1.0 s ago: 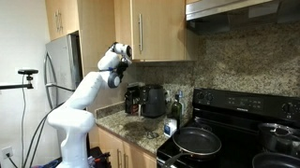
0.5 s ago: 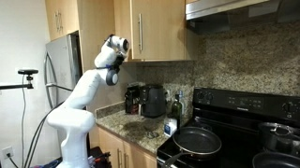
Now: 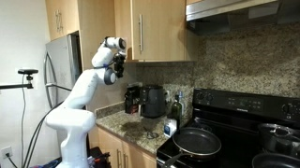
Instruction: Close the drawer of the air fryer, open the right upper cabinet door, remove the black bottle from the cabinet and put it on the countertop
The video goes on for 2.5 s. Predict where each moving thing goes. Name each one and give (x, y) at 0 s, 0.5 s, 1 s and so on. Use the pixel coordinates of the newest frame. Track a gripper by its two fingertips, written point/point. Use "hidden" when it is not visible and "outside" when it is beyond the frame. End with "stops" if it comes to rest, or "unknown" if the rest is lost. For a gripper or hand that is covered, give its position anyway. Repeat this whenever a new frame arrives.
black bottle: (115, 78) (120, 80) (122, 82) (116, 90) (114, 99) (118, 106)
gripper: (117, 76)/(120, 77) (124, 76)/(127, 76) (125, 79)/(128, 79) (121, 87)/(123, 88) (118, 94)/(121, 95) (120, 104)/(124, 106)

